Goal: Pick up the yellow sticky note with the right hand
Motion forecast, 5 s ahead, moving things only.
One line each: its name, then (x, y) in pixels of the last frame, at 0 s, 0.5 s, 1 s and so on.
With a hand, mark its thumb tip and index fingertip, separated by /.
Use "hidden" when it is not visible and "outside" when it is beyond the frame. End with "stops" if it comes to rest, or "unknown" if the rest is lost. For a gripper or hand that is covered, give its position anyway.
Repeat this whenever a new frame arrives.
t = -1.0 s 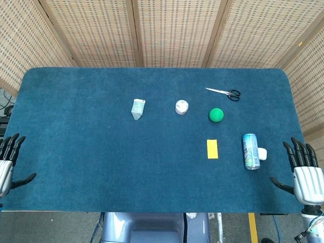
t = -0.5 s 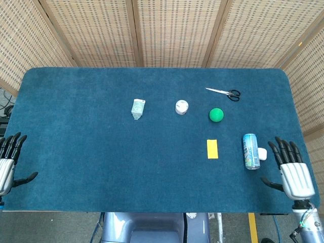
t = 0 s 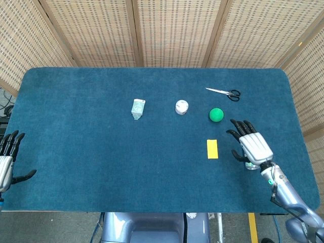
yellow sticky note: (213, 149) (213, 149) (213, 149) (213, 149) (213, 149) (213, 149) (213, 149) (213, 149) (213, 149) (213, 150) (213, 161)
right robot hand: (232, 150)/(227, 131) (222, 144)/(217, 130) (218, 145)/(215, 132) (214, 146)/(210, 135) (215, 147)/(211, 135) (215, 149)/(210, 137) (213, 146)/(209, 137) (215, 144)/(211, 132) (214, 144)/(211, 133) (213, 144)/(211, 137) (214, 157)/(211, 149)

